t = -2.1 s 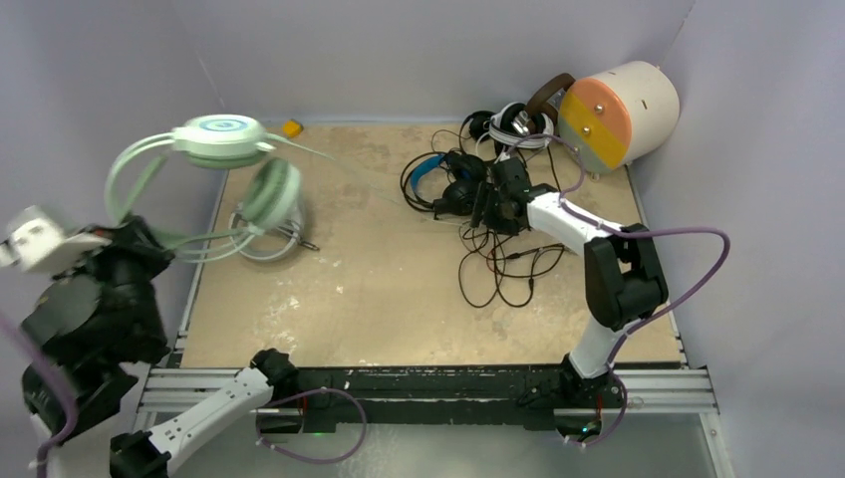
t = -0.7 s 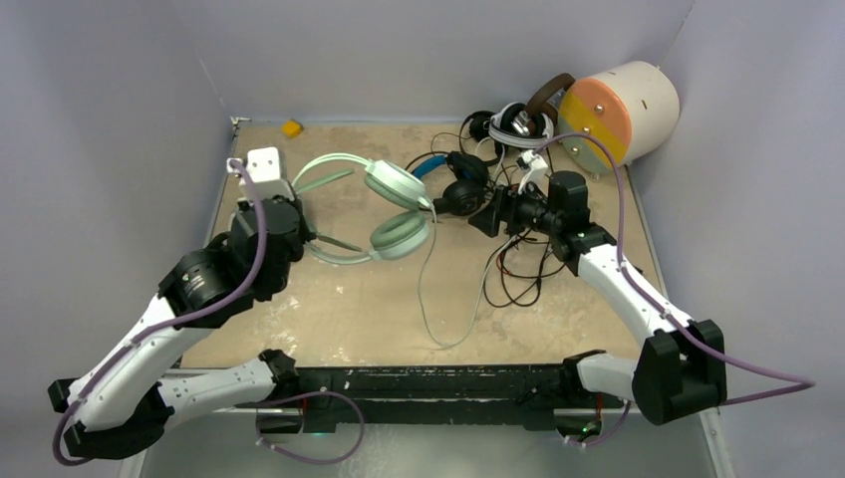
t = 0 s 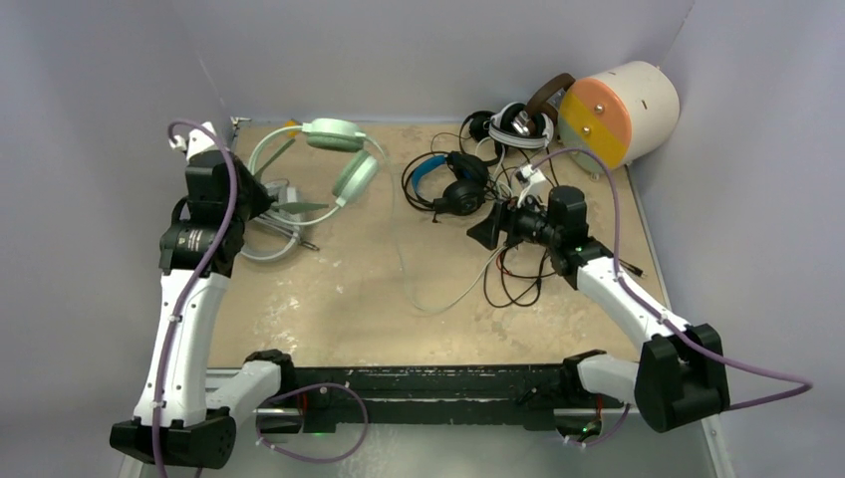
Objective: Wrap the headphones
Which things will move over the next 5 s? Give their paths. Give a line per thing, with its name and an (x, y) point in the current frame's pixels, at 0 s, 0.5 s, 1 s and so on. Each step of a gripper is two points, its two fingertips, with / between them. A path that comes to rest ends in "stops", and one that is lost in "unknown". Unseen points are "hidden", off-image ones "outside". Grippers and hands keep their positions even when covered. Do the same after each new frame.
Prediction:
mint green headphones: (322, 169) (342, 161) (338, 148) (338, 149) (352, 156) (366, 163) (382, 172) (408, 184) (400, 148) (375, 134) (363, 175)
robot's left gripper: (264, 188)/(266, 187) (281, 176)/(283, 175) (275, 159)/(277, 158) (273, 160)/(275, 159) (276, 162)/(278, 161) (291, 163)/(293, 162) (343, 187)/(344, 186) (380, 195)/(381, 194) (379, 180)/(380, 179) (330, 182)/(331, 180) (313, 216)/(314, 214)
robot's right gripper: (467, 231)/(486, 223) (424, 271)/(436, 252) (416, 280)/(428, 257) (426, 273)/(441, 246) (427, 292)/(437, 262) (423, 280)/(426, 272) (426, 268)/(426, 268) (420, 265)/(420, 265) (401, 287)/(402, 285) (377, 322)/(377, 322) (369, 298)/(369, 298)

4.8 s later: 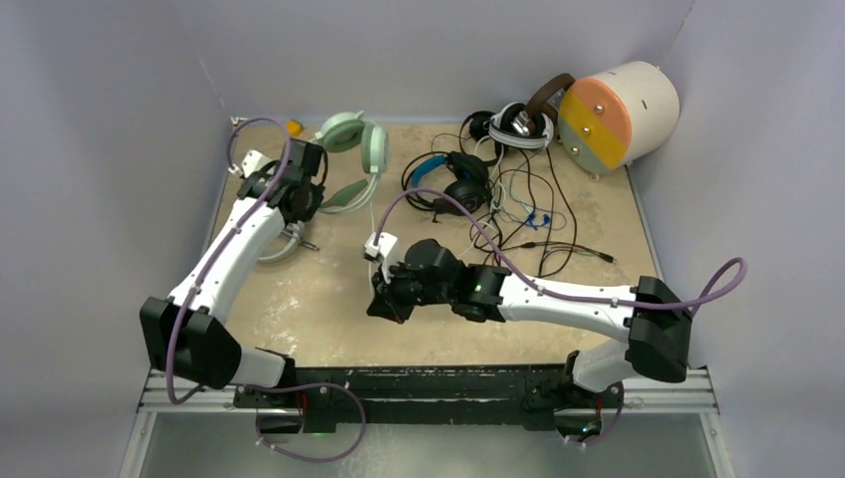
mint green headphones: (351, 158) (388, 208) (421, 244) (426, 260) (417, 261) (408, 261) (427, 270) (445, 281) (451, 219) (441, 189) (427, 209)
robot's left gripper: (311, 205)/(313, 203) (329, 225)/(331, 224) (373, 231)/(375, 232) (371, 238)/(373, 239) (357, 241)/(359, 243) (349, 239)/(351, 240) (378, 246)/(379, 247) (397, 249)/(398, 250) (402, 212)/(403, 212) (383, 174)/(385, 173) (366, 205)/(368, 204)
robot's right gripper: (367, 311)/(367, 311) (397, 257)/(397, 257) (457, 212)/(457, 212) (474, 204)/(475, 203) (464, 210)/(465, 209) (466, 207)/(467, 206) (459, 211)/(461, 210) (450, 223)/(453, 221) (436, 230)/(443, 224) (434, 232)/(436, 231) (463, 173)/(463, 173)

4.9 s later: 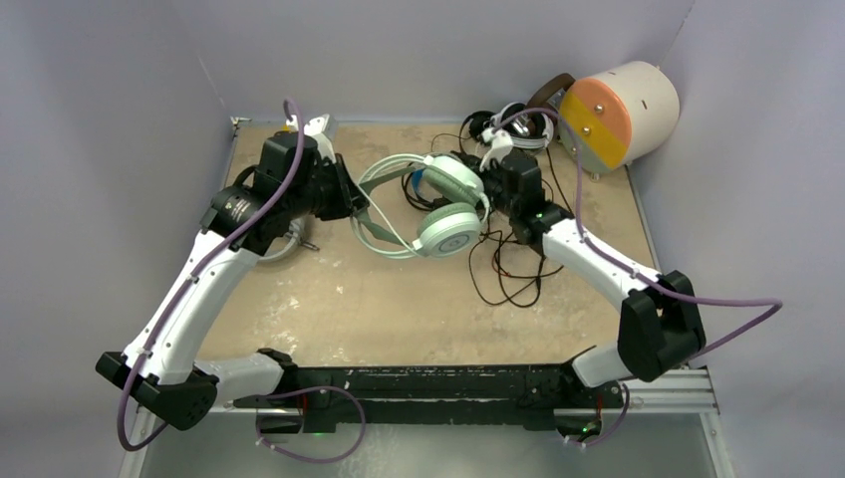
mint green headphones: (428, 207) (422, 212) (395, 189) (368, 165) (363, 182) (383, 215) (396, 238) (408, 235) (411, 236) (415, 237) (421, 239)
robot's left gripper: (367, 202)/(369, 201) (364, 210)/(366, 210) (347, 187)/(349, 186) (311, 179)/(313, 178) (308, 206)/(310, 205) (311, 211)/(313, 210) (341, 217)/(343, 217) (348, 218)/(350, 219) (356, 221)/(358, 222) (363, 222)/(365, 223) (365, 224)/(367, 225)
robot's right gripper: (454, 187)/(454, 187) (501, 184)/(501, 184) (468, 222)/(468, 222) (426, 267)/(426, 267) (394, 273)/(394, 273) (389, 236)/(390, 235) (417, 218)/(417, 218) (424, 217)/(425, 216) (432, 219)/(433, 218) (436, 224)/(436, 224) (438, 214)/(438, 214)

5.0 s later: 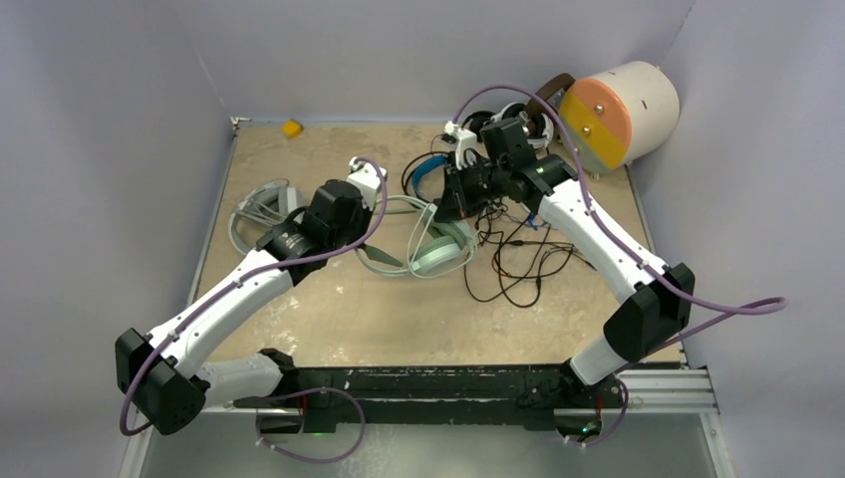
mint green headphones: (421, 239) (421, 236) (416, 244) (414, 251) (420, 248) (429, 240) (424, 231) (420, 198) (413, 184) (405, 179) (388, 158)
robot's left gripper: (365, 224)/(367, 226) (360, 222)/(363, 223) (360, 229)/(362, 230) (365, 235)/(366, 236) (360, 222)/(362, 223) (383, 226)/(384, 227) (386, 211)/(387, 211) (381, 188)/(382, 187) (373, 170)/(374, 170) (372, 156)/(373, 155) (363, 168)/(364, 168)
robot's right gripper: (437, 215)/(438, 214) (450, 206)/(451, 205) (458, 201)/(459, 201) (453, 200)/(454, 200) (452, 194)/(453, 194) (460, 178)/(464, 177) (456, 201)/(470, 196) (452, 191)/(470, 184) (480, 123)/(480, 123) (486, 99)/(486, 99) (466, 176)/(466, 176)

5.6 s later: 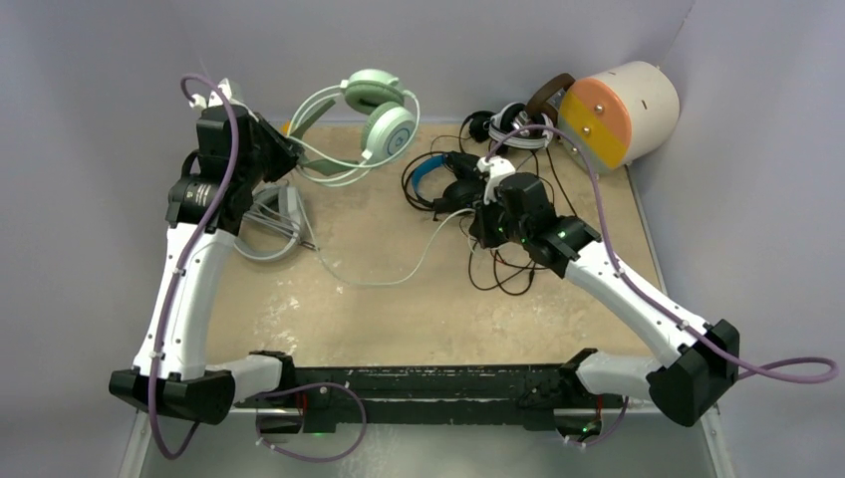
mint green headphones: (363, 125) (378, 173) (394, 194) (399, 199) (399, 199) (411, 216) (421, 228) (414, 210) (416, 191) (423, 164) (425, 156)
robot's left gripper: (301, 149)/(303, 148) (313, 182)/(315, 181) (335, 193)/(337, 193) (341, 196)/(343, 196) (342, 196)/(344, 195) (348, 201)/(350, 200) (369, 218)/(370, 218) (353, 210)/(355, 209) (351, 183)/(353, 182) (359, 163)/(361, 162) (358, 154)/(360, 153)
robot's right gripper: (472, 228)/(472, 228) (440, 235)/(465, 222) (399, 231)/(412, 211) (359, 256)/(364, 235) (334, 247)/(336, 231) (355, 203)/(355, 203) (414, 158)/(414, 158) (437, 180)/(437, 180) (418, 201)/(419, 201) (408, 193)/(413, 189) (395, 194)/(406, 183)

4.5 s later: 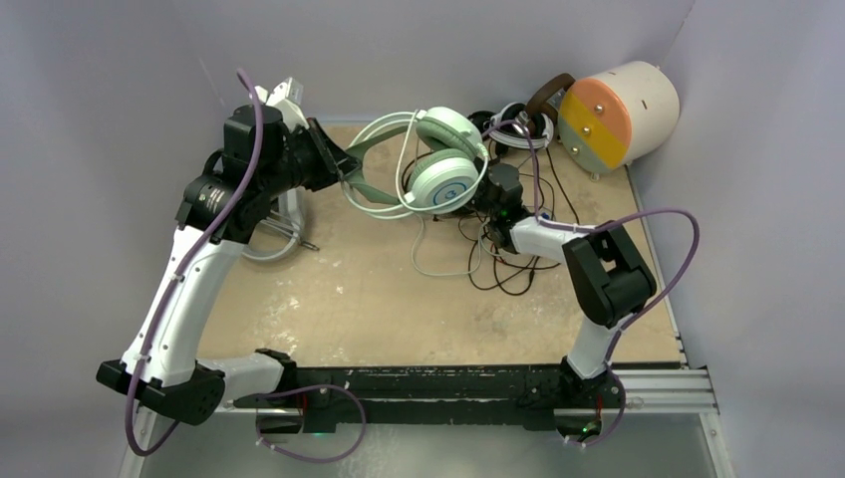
mint green headphones: (424, 162) (425, 155) (425, 153) (425, 154) (426, 156) (426, 152) (415, 140) (393, 129) (383, 134) (348, 143) (333, 159)
robot's left gripper: (359, 163)/(361, 162) (358, 153)/(360, 152) (358, 154)/(360, 153) (358, 153)/(360, 153) (360, 155)/(362, 154) (360, 154)/(362, 153) (347, 137)/(349, 136) (329, 132)/(331, 131) (330, 155)/(332, 153) (285, 173)/(287, 171) (265, 188)/(266, 186)
robot's right gripper: (408, 193)/(413, 187) (394, 195)/(406, 183) (383, 210)/(395, 194) (406, 229)/(423, 212) (380, 218)/(396, 195) (375, 211)/(378, 207) (387, 221)/(387, 221) (357, 276)/(357, 276) (353, 279)/(353, 279) (360, 280)/(360, 280) (368, 274)/(368, 274)

